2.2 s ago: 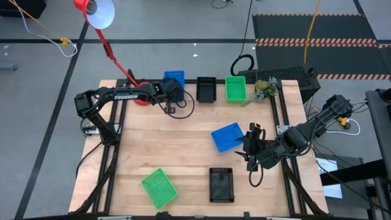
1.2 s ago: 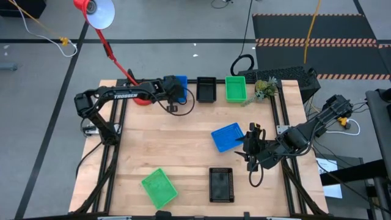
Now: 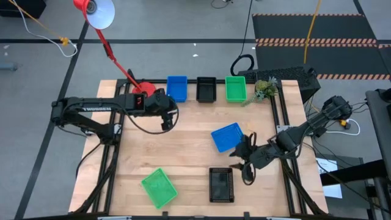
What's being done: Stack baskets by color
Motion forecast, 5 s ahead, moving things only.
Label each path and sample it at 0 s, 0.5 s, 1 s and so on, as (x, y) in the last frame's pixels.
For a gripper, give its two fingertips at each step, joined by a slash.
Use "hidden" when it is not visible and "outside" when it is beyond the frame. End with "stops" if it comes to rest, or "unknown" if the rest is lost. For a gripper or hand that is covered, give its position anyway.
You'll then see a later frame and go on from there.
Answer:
black plastic basket: (221, 185) (221, 185) (221, 185) (221, 184) (221, 183) (216, 184) (213, 178) (213, 154) (210, 121) (208, 102) (206, 92)
robot's left gripper: (176, 106)/(177, 112) (176, 107)/(177, 114) (176, 104)/(177, 111) (176, 103)/(178, 109) (176, 103)/(178, 110) (176, 103)/(178, 110) (176, 107)/(177, 113) (173, 109)/(175, 116) (172, 116)/(174, 122) (173, 119)/(174, 126) (173, 119)/(174, 126)
robot's right gripper: (229, 166)/(229, 156) (221, 197)/(220, 186) (226, 206)/(224, 195) (228, 207)/(227, 200) (230, 203)/(230, 202) (228, 200)/(228, 200) (226, 190)/(226, 190) (226, 168)/(226, 168) (223, 136)/(223, 135) (220, 100)/(220, 100) (212, 91)/(212, 91)

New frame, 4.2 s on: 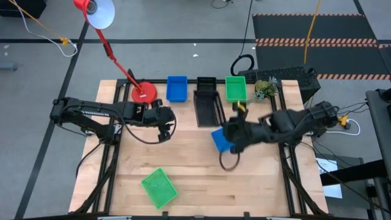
black plastic basket: (209, 108) (207, 99) (205, 89) (205, 85) (206, 87) stops
robot's right gripper: (221, 123)/(221, 123) (218, 93)/(218, 92) (211, 93)/(211, 92) (211, 94)/(211, 94) (212, 96)/(212, 96) (212, 98)/(212, 97) (212, 97)/(212, 94) (208, 100)/(209, 94) (206, 107)/(207, 105) (210, 101)/(210, 101) (209, 105)/(209, 105)

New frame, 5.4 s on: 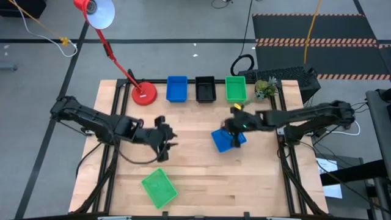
green plastic basket: (159, 188) (159, 188) (159, 188) (159, 188) (159, 183) (161, 168) (175, 133) (188, 124) (195, 125) stops
robot's left gripper: (178, 136)/(179, 143) (174, 180)/(173, 188) (165, 206)/(165, 214) (166, 202)/(169, 215) (162, 198)/(164, 207) (158, 189)/(158, 189) (174, 146)/(174, 146) (186, 138)/(186, 138) (190, 140)/(190, 140) (193, 139)/(193, 140) (196, 140)/(196, 143)
robot's right gripper: (219, 128)/(219, 128) (225, 145)/(225, 145) (224, 145)/(224, 145) (224, 145)/(224, 145) (224, 145)/(224, 145) (221, 144)/(221, 144) (204, 156)/(204, 154) (197, 143)/(198, 138) (197, 144)/(198, 138) (200, 138)/(200, 138) (201, 138)/(201, 138)

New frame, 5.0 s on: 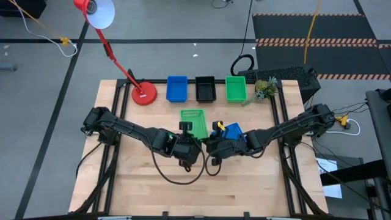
green plastic basket: (194, 125) (197, 123) (202, 123) (215, 102) (232, 74) (235, 75) (235, 80) (235, 83) (235, 87) stops
robot's left gripper: (196, 140)/(196, 143) (194, 132)/(195, 145) (169, 123)/(174, 135) (164, 138)/(168, 147) (179, 150)/(182, 159) (180, 150)/(182, 159) (180, 150)/(182, 159) (180, 150)/(182, 159) (180, 150)/(182, 159) (181, 149)/(183, 159) (188, 145)/(189, 154)
robot's right gripper: (201, 138)/(201, 138) (203, 136)/(203, 136) (209, 136)/(209, 136) (220, 117)/(220, 117) (236, 89)/(236, 89) (240, 84)/(240, 83) (241, 88)/(241, 88) (242, 90)/(242, 90) (240, 93)/(241, 92) (242, 92)/(242, 88) (237, 95)/(239, 89)

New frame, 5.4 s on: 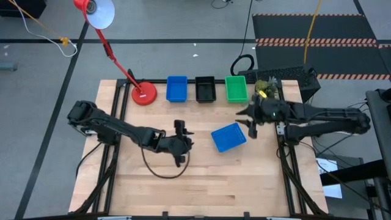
blue plastic basket: (229, 137) (229, 137) (229, 137) (228, 134) (224, 133) (212, 125) (194, 105) (184, 93) (175, 85) stops
robot's left gripper: (193, 134)/(193, 143) (211, 136)/(207, 143) (215, 132)/(211, 139) (216, 140)/(215, 142) (214, 141)/(214, 142) (204, 135)/(203, 135) (185, 114)/(185, 114) (173, 101)/(173, 101) (169, 93)/(169, 93) (171, 89)/(171, 89) (172, 92)/(172, 92)
robot's right gripper: (234, 118)/(235, 112) (238, 134)/(238, 128) (242, 139)/(241, 133) (242, 139)/(241, 133) stops

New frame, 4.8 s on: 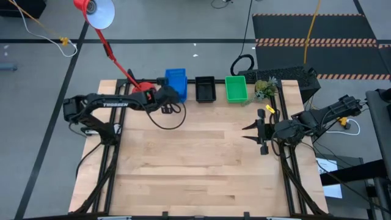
robot's left gripper: (172, 90)/(172, 91) (172, 93)/(172, 94) (175, 91)/(177, 97) (184, 114)/(185, 117) (186, 128)/(186, 128) (179, 136)/(179, 136) (168, 136)/(168, 136) (168, 136)/(168, 136) stops
robot's right gripper: (243, 136)/(242, 130) (243, 136)/(242, 130) (243, 136)/(242, 130) (247, 129)/(247, 128) (247, 133)/(247, 133) (245, 146)/(245, 146) (244, 147)/(244, 147) (246, 142)/(246, 142) (245, 136)/(245, 136) (245, 132)/(245, 132) (245, 132)/(245, 132)

